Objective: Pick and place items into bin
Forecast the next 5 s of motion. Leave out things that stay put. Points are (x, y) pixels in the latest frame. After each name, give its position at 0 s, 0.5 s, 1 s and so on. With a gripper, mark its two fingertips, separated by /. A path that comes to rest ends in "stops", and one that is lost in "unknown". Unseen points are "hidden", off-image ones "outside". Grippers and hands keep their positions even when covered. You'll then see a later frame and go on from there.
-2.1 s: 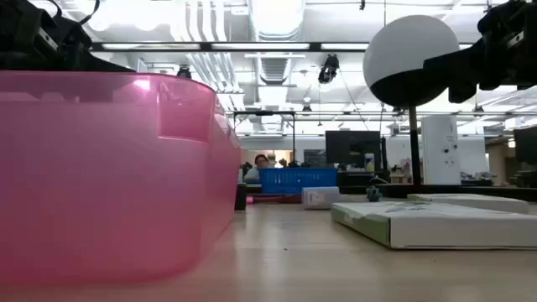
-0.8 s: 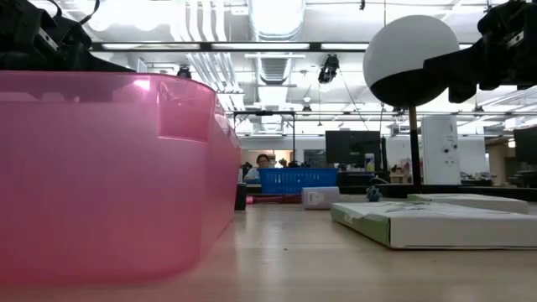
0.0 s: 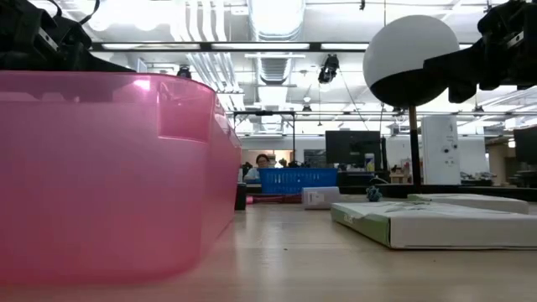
robot's left gripper: (136, 82)/(136, 82) (136, 82)/(136, 82) (136, 82)/(136, 82) (139, 70)/(139, 70) (132, 12)/(132, 11) outside outside outside outside outside (139, 4)/outside
robot's right gripper: (421, 66)/(421, 66) (421, 66)/(421, 66) (421, 66)/(421, 66) (421, 65)/(421, 65) (427, 17)/(426, 19) outside/(417, 11) outside/(400, 6) outside/(396, 7) outside/(408, 9) (428, 19)/(438, 41) (463, 59)/(481, 74)

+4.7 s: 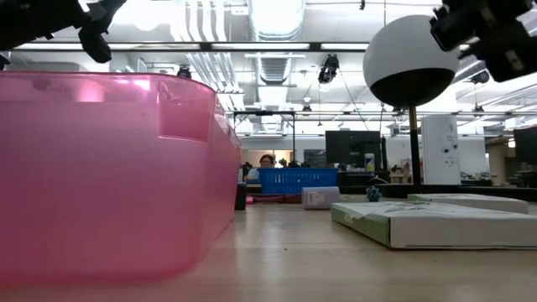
coiled white cable: hidden hidden hidden hidden hidden hidden hidden hidden hidden (467, 96) (388, 31)
robot's left gripper: outside (140, 7)/outside (141, 14)/outside (142, 18)/(138, 2) stops
robot's right gripper: (449, 39)/(463, 58) (469, 73)/(491, 87) outside outside outside outside outside outside outside (440, 97)/(444, 100) (364, 22)/(367, 25)

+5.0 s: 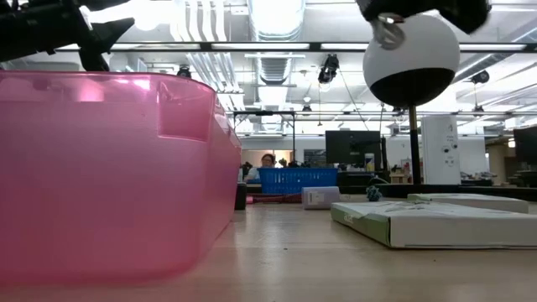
coiled white cable: (388, 31) (328, 24) (289, 17) (280, 11) (271, 6) (266, 3) (266, 3) (267, 4) (266, 7) (266, 10) (265, 27)
robot's left gripper: (142, 18)/(138, 1) (144, 7)/outside (158, 16)/outside (185, 13)/outside outside outside outside outside outside outside outside
robot's right gripper: (364, 22)/(367, 25) (300, 11)/(302, 14) outside/(269, 0) outside outside outside outside outside outside outside/(264, 2) (274, 19)/(282, 35)

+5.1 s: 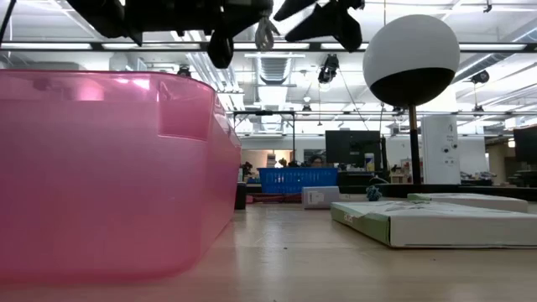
robot's left gripper: (272, 3)/(272, 1) (258, 61)/(259, 59) (241, 89)/(242, 88) (229, 112)/(230, 111) (215, 129)/(216, 128) (213, 132)/(214, 131) (216, 129)/(217, 129) (205, 107)/(205, 106) (185, 85)/(185, 84) (152, 74)/(152, 72) (111, 99)/(110, 97)
robot's right gripper: (278, 26)/(287, 42) (289, 40)/(298, 55) (301, 64)/(307, 71) (322, 19)/(324, 24) (329, 15)/(330, 21) (326, 22)/(327, 28) (325, 23)/(327, 29) (326, 25)/(327, 30) (326, 26)/(327, 31) stops

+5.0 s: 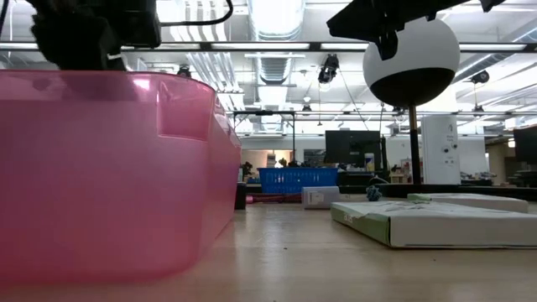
translucent pink plastic bin: (112, 174) (112, 174) (112, 174) (112, 151) (113, 125) (112, 120) (105, 145) (103, 165) (102, 173) stops
robot's left gripper: (111, 99)/(110, 97) (95, 103)/(94, 101) (74, 128)/(72, 127) (57, 182)/(54, 182) (56, 201)/(53, 200) (68, 189)/(58, 186) (83, 175)/(53, 163) (130, 110)/(94, 85) (140, 103)/(108, 92) (152, 121)/(129, 115) (159, 139)/(137, 137)
robot's right gripper: (327, 29)/(328, 33) (329, 38)/(330, 42) stops

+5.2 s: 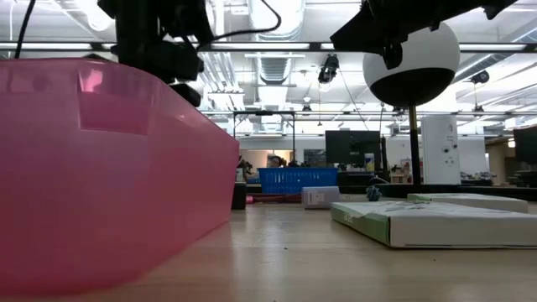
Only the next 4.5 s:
robot's left gripper: (161, 147)/(142, 145) (155, 167)/(134, 168) (161, 178)/(143, 180) (155, 192)/(135, 193) (152, 200)/(131, 201) (153, 201)/(132, 202) (147, 201)/(138, 202) (144, 201)/(143, 201) (148, 199)/(147, 199) (172, 192)/(171, 192)
robot's right gripper: (330, 43)/(332, 47) (333, 48)/(334, 51) (335, 51)/(337, 54) stops

